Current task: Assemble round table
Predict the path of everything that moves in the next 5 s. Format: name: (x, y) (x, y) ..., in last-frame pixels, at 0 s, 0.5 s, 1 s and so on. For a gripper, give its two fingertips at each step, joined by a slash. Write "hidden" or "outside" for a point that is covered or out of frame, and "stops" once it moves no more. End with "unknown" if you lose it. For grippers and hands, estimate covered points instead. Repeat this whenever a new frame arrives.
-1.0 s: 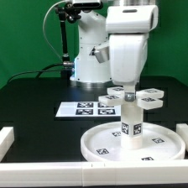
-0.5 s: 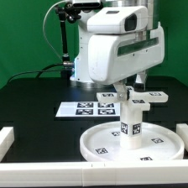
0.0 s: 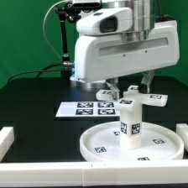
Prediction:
gripper: (123, 99)/(141, 94) (121, 97)/(144, 95) (123, 96)/(145, 95) (130, 95)/(145, 96) (137, 92)/(146, 95) (138, 90)/(153, 94) (134, 84)/(160, 84) (132, 84)/(167, 80) (130, 85)/(165, 79) (135, 86)/(163, 79) (138, 88)/(153, 81)

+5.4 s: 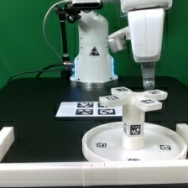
gripper: (150, 87)/(150, 83) (148, 87)/(144, 83) (136, 92)/(138, 86) (128, 96)/(139, 89) (130, 100)/(139, 93) (130, 102)/(138, 95) (131, 101)/(137, 96) (126, 99)/(140, 95) (123, 99)/(143, 95) (120, 97)/(143, 94) (120, 95)/(144, 94)

